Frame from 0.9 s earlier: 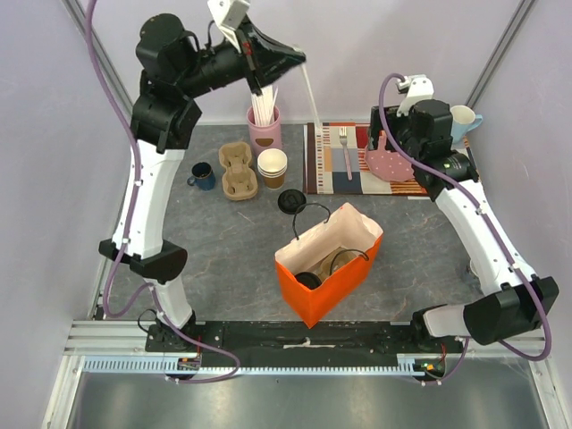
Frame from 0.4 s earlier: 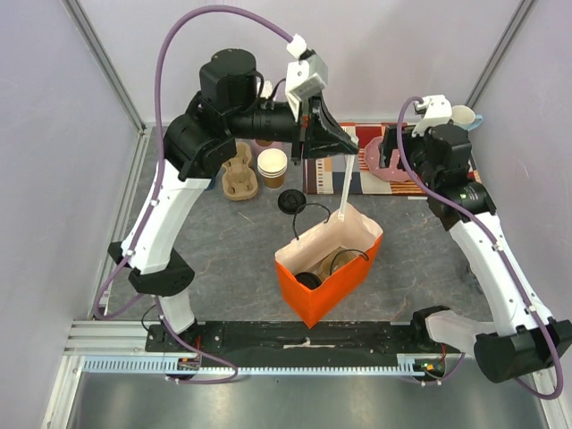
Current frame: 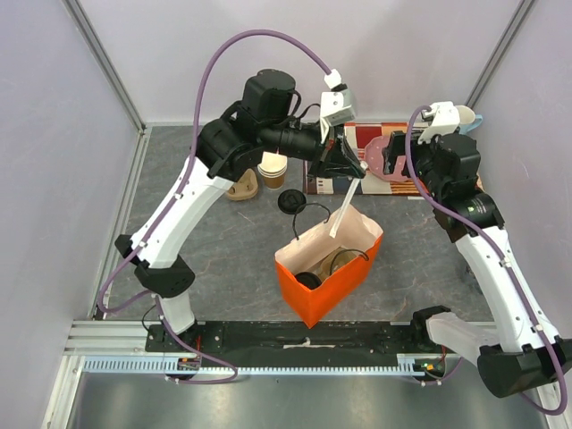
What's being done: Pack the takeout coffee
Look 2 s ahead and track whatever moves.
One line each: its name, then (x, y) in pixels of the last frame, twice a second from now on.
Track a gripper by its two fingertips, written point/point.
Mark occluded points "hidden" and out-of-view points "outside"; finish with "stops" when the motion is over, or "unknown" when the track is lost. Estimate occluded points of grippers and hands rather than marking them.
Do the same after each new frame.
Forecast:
white wrapped straw: (348, 200) (332, 256) stops
robot's left gripper: (365, 174)/(365, 174) (357, 141)/(365, 175) (214, 120)/(244, 127) (191, 213)/(220, 217) (186, 228)/(214, 228)
robot's right gripper: (385, 149)/(421, 145) (386, 149)/(422, 145) (393, 154)/(428, 154) (412, 177)/(444, 187) (417, 205)/(446, 219)

